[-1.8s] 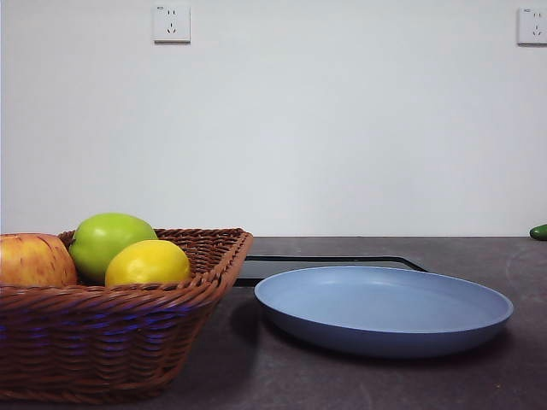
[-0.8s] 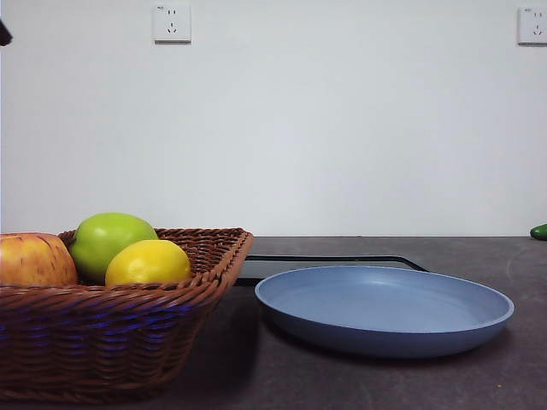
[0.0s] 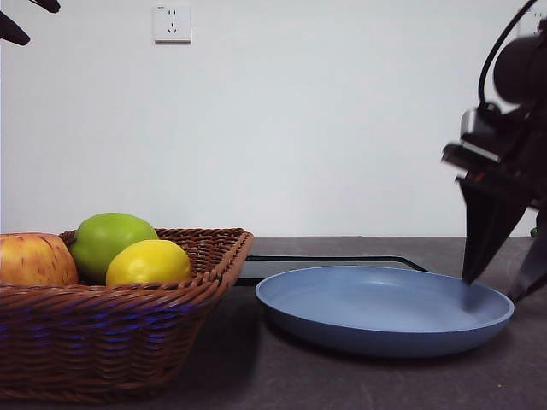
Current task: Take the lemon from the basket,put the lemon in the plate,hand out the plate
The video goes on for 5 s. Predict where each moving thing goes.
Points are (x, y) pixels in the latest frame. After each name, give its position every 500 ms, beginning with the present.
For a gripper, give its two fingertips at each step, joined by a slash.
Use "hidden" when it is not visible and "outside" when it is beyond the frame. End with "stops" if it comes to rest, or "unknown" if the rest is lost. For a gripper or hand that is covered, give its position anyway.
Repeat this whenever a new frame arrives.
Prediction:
yellow lemon: (149, 275) (149, 275) (149, 275) (149, 275) (151, 275) (155, 247) (307, 107) (374, 153) (364, 211) (318, 199) (295, 223)
blue plate: (385, 311) (390, 308) (412, 270) (434, 219) (436, 220) (436, 220) (436, 220) (427, 220) (419, 231) (379, 213) (339, 235)
left gripper: (28, 41)/(57, 10) (32, 41)/(62, 9) (64, 84)/(104, 50) (115, 199)/(173, 176) (126, 276)/(191, 272) (127, 242)/(193, 247) (278, 124)/(345, 95) (345, 158)/(414, 136) (330, 120)/(397, 90) outside outside
right gripper: (467, 284)/(512, 302) (479, 298)/(506, 306) (504, 255)/(512, 260) (527, 208)/(536, 214) (532, 208)/(540, 214) (532, 208)/(540, 214) (532, 208)/(540, 214) (524, 207)/(533, 214) (516, 217)/(524, 223) (459, 203)/(466, 207) (405, 231)/(411, 235)

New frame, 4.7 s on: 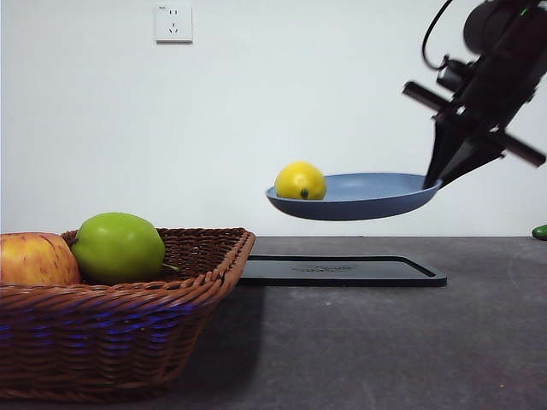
yellow lemon: (300, 184) (292, 242) (290, 244) (285, 244) (293, 245) stops
blue plate: (354, 196) (331, 253) (329, 256) stops
right gripper: (425, 189)/(431, 192) (395, 248)/(403, 253) (392, 200)/(413, 218) (419, 0)/(438, 50) outside (453, 0)/(466, 36) (457, 0)/(470, 51) stops

